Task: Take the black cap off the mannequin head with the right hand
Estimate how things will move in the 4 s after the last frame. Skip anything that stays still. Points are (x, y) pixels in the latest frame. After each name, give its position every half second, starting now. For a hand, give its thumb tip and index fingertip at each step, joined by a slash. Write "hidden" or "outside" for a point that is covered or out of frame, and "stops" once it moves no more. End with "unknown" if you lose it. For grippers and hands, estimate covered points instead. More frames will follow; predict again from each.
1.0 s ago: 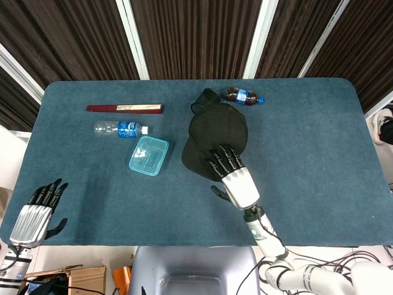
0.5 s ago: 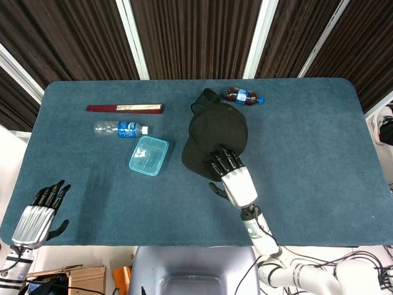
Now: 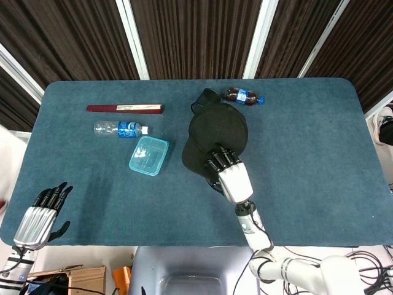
black cap: (216, 141) (216, 139) (216, 135) (222, 121) (239, 103) (289, 103) (289, 150) (284, 171) (284, 179)
right robot hand: (207, 179)/(208, 161) (209, 174)/(210, 158) (211, 168)/(211, 155) (220, 149)/(217, 140) (236, 130)/(230, 120) (281, 131)/(275, 122) (276, 170)/(268, 162) (273, 211)/(262, 191) (281, 241)/(266, 207)

